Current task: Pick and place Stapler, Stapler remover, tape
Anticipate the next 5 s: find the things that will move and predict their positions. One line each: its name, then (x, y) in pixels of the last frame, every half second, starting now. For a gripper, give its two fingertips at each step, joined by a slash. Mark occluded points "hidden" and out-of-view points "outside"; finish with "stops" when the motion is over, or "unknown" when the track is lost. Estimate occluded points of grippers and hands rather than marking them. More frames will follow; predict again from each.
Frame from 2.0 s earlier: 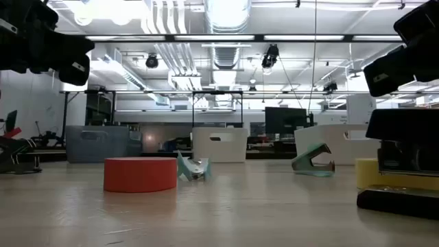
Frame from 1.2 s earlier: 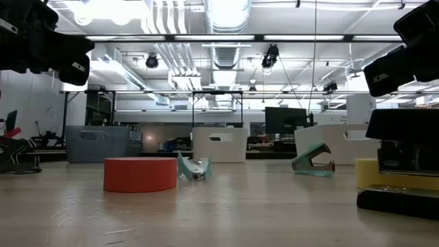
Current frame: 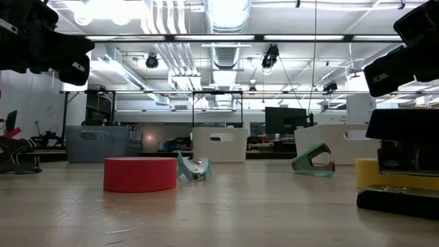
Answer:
robot's right gripper: (377, 65)/(377, 65) outside/(381, 0) (361, 26)/(361, 26) (320, 50)/(320, 50) (342, 110)/(341, 114) outside outside outside outside outside (344, 67)/(344, 69)

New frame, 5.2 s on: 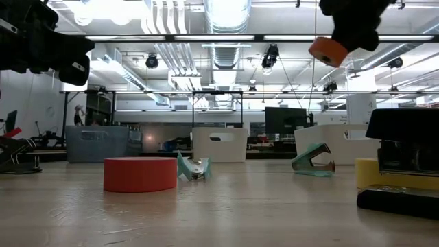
robot's right gripper: (326, 62)/(327, 64) (321, 95)/(323, 96) (323, 124)/(326, 124) (329, 141)/(331, 141) (331, 144)/(333, 143) (330, 145)/(335, 143) (325, 135)/(332, 133) (310, 114)/(315, 113) (299, 102)/(300, 105) (350, 133)/(346, 136) (379, 138)/(371, 143)

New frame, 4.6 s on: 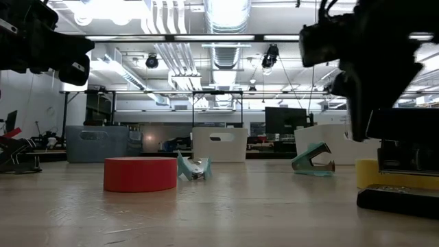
yellow tape roll: (395, 174) (395, 174) (399, 175) (399, 169) (383, 136) (347, 88) (330, 88) (343, 114) hidden hidden hidden
robot's right gripper: (366, 138)/(360, 140) (382, 144)/(372, 149) (399, 171)/(385, 171) (395, 173)/(390, 173) (386, 148)/(382, 148) (326, 75)/(326, 76) (340, 89)/(342, 88) (345, 124)/(347, 123) (351, 142)/(353, 142) (353, 148)/(355, 148) (353, 149)/(356, 149)

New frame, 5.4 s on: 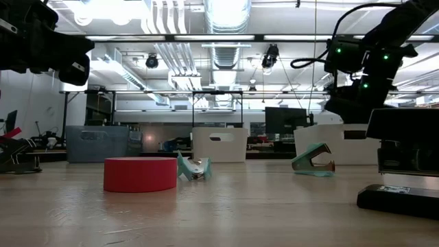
teal staple remover: (313, 161) (313, 161) (313, 161) (313, 161) (313, 161) (312, 161) (312, 161) (310, 161) (308, 161) (311, 160) (302, 152)
robot's right gripper: (347, 145)/(354, 145) (319, 113)/(326, 115) (311, 89)/(314, 96) (326, 106)/(329, 112) (331, 139)/(335, 144) (318, 133)/(320, 137) (316, 135)/(312, 136) (307, 137)/(302, 131) (310, 154)/(306, 148) (311, 151)/(310, 149) (299, 135)/(299, 135)

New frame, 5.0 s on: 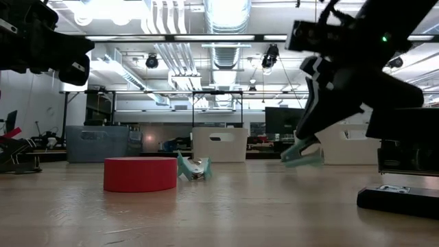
teal staple remover: (302, 152) (287, 135) (271, 120) (257, 112) (241, 105) (227, 101) (224, 103) (225, 108) (224, 126) hidden hidden
robot's right gripper: (299, 135)/(299, 135) (278, 108)/(278, 108) (272, 103)/(272, 103) (259, 99)/(259, 99) (243, 92)/(243, 92) (231, 91)/(231, 91) (224, 91)/(224, 91) (224, 97)/(224, 97) (226, 116)/(226, 116) (225, 121)/(225, 121) (223, 123)/(224, 123)

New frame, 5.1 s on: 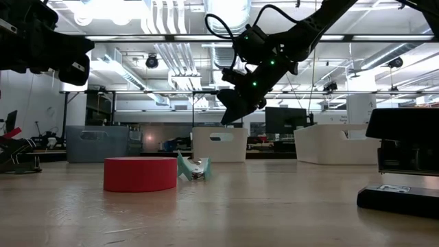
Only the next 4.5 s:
teal staple remover: (194, 168) (194, 168) (194, 168) (194, 168) (194, 168) (194, 167) (194, 147) (203, 110) (224, 123) (224, 136)
robot's right gripper: (223, 124)/(225, 123) (220, 108)/(217, 105) (233, 114)/(227, 108) (227, 142)/(217, 133) (213, 162)/(203, 152) (212, 159)/(207, 154) (210, 147)/(210, 147) (212, 102)/(212, 102) (227, 120)/(227, 120) (229, 131)/(229, 131)

